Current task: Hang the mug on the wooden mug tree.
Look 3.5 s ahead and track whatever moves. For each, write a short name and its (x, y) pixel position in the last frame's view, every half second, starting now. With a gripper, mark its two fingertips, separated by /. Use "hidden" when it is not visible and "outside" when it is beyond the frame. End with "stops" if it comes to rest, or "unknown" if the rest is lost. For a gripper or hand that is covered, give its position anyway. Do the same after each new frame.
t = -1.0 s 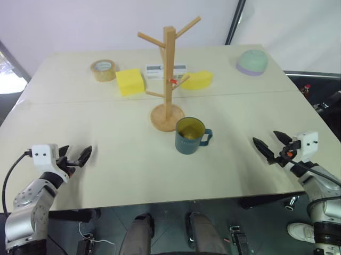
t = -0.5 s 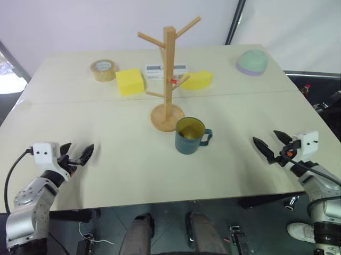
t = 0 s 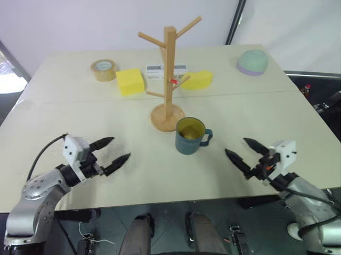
teal mug with yellow interior: (191, 135) (192, 136) (192, 136) (193, 138) (184, 124) (174, 110) (166, 99) (165, 100)
left gripper: (115, 138)/(131, 153) (133, 142)/(146, 164) (140, 144)/(152, 169) (145, 146)/(156, 172) (132, 134)/(146, 156) (120, 121)/(136, 141) (111, 110)/(128, 127) (112, 107)/(129, 125)
right gripper: (225, 149)/(243, 138) (212, 146)/(227, 138) (207, 140)/(215, 136) (204, 136)/(207, 134) (192, 115)/(194, 113) (180, 93)/(182, 91) (170, 77)/(172, 74) (173, 86)/(181, 69)

